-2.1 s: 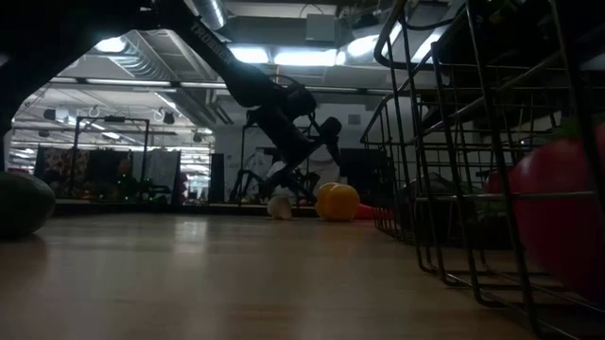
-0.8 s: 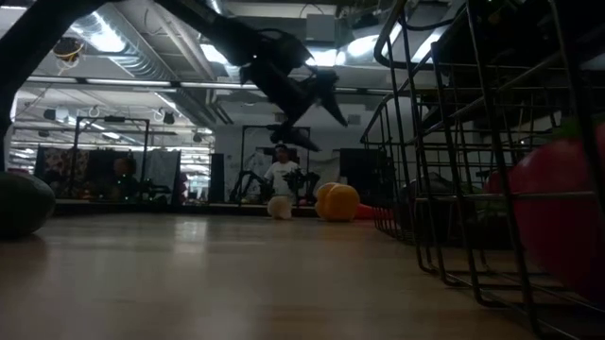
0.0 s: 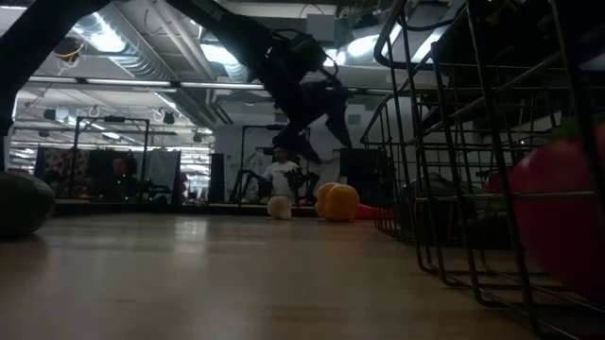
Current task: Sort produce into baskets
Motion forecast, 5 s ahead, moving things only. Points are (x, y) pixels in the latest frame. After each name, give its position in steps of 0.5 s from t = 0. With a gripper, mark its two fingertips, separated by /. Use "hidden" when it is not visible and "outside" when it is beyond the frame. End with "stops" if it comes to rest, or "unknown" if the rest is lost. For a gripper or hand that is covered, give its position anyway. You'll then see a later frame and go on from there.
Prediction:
robot's left gripper: (323, 162)/(352, 146) (320, 175)/(349, 162) (319, 172)/(347, 162) (329, 171)/(353, 164) (332, 187)/(355, 182) (332, 188)/(354, 184) (337, 185)/(359, 180) (339, 195)/(362, 191) (333, 199)/(358, 194) (331, 200)/(355, 196) (332, 198)/(352, 199)

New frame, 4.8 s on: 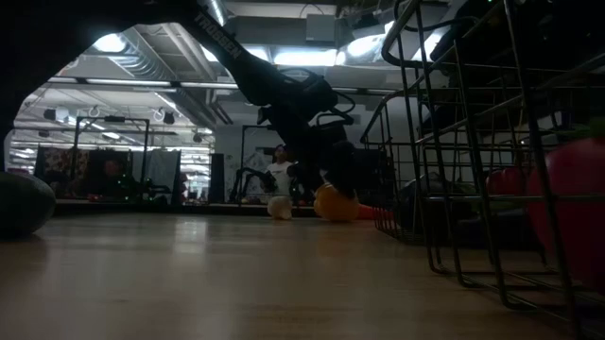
yellow bell pepper: (336, 202) (336, 202) (333, 179) (372, 155) (412, 130) (452, 105) (469, 130) (487, 155) (493, 165) stops
robot's left gripper: (332, 199)/(353, 198) (334, 198)/(350, 199) (332, 177)/(348, 176) (333, 108)/(348, 89) (387, 67)/(413, 19) (436, 111)/(475, 70) (426, 127)/(469, 87) (429, 121)/(476, 74) (422, 94)/(453, 23) (396, 95)/(416, 45) (349, 126)/(368, 104)

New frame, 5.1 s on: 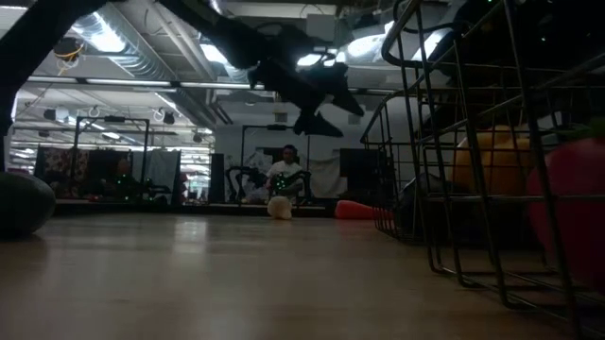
robot's left gripper: (345, 133)/(365, 113) (336, 157)/(355, 140) (332, 172)/(348, 154) (325, 171)/(341, 152) (308, 155)/(322, 137) (306, 148)/(319, 130) (312, 146)/(323, 128) stops
robot's right gripper: (415, 137)/(415, 137) (404, 117)/(404, 117) (376, 37)/(376, 37) (379, 20)/(379, 20) (369, 43)/(372, 54) (367, 113)/(372, 120) (359, 166)/(363, 170) (363, 192)/(363, 193) (366, 206)/(365, 205) (363, 206)/(359, 205) (360, 209)/(357, 206)

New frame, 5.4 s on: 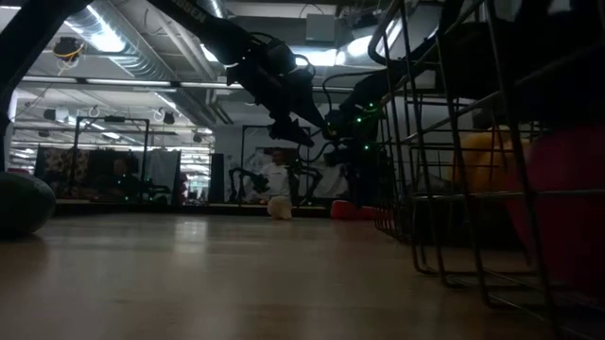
orange-red carrot: (360, 211) (361, 209) (363, 199) (364, 189) (375, 141) (410, 77) (452, 73) (451, 142) (420, 197) stops
robot's left gripper: (315, 146)/(326, 128) (316, 146)/(326, 128) (316, 146)/(326, 128) (316, 146)/(326, 128) (308, 138)/(319, 120) (285, 142)/(296, 124) (294, 139)/(303, 120) (289, 142)/(300, 128) (276, 146)/(295, 138) (258, 171)/(286, 165) (267, 192)/(295, 183)
robot's right gripper: (357, 208)/(354, 205) (360, 210)/(357, 208) (360, 209)/(358, 208) (360, 190)/(358, 189) (370, 140)/(368, 139) (409, 64)/(405, 70) (462, 68)/(451, 77) (467, 128)/(449, 134) (512, 106)/(480, 120) (512, 44)/(484, 63) (499, 24)/(471, 46)

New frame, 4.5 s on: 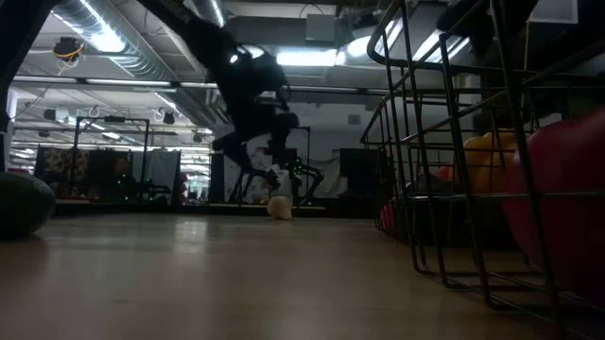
white garlic bulb: (280, 208) (280, 208) (280, 208) (280, 208) (283, 207) (285, 207) (303, 148) (354, 83) (387, 92) (414, 99) (418, 108)
robot's left gripper: (257, 174)/(285, 168) (268, 194)/(296, 184) (265, 218)/(294, 211) (264, 216)/(293, 210) (271, 216)/(293, 210) (278, 215)/(296, 209) (299, 160)/(315, 150) (350, 99)/(366, 77) (396, 76)/(416, 45) (409, 123)/(432, 97) (410, 121)/(433, 96)
robot's right gripper: (514, 41)/(485, 60) (497, 24)/(470, 45) (497, 25)/(470, 46) outside/(481, 5) (499, 12)/(473, 30) (498, 59)/(477, 74) (505, 63)/(489, 80) (498, 80)/(483, 95) (490, 101)/(476, 116) stops

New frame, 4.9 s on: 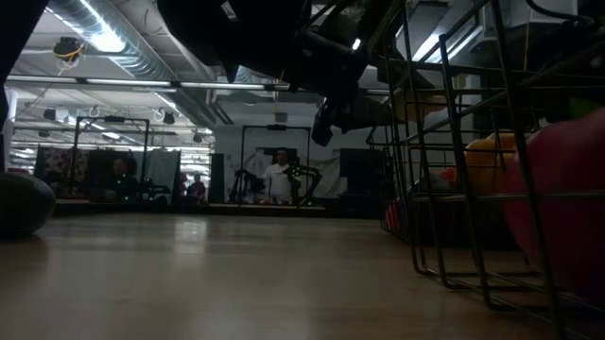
white garlic bulb: (416, 99) (428, 144) (404, 196) stops
robot's left gripper: (410, 121)/(433, 96) (410, 122)/(438, 93) (407, 80)/(437, 45) (333, 6)/outside (195, 53)/(227, 12) (72, 80)/(146, 67) outside/(81, 142) outside/(68, 191) outside/(74, 202) outside/(65, 203) outside/(61, 202)

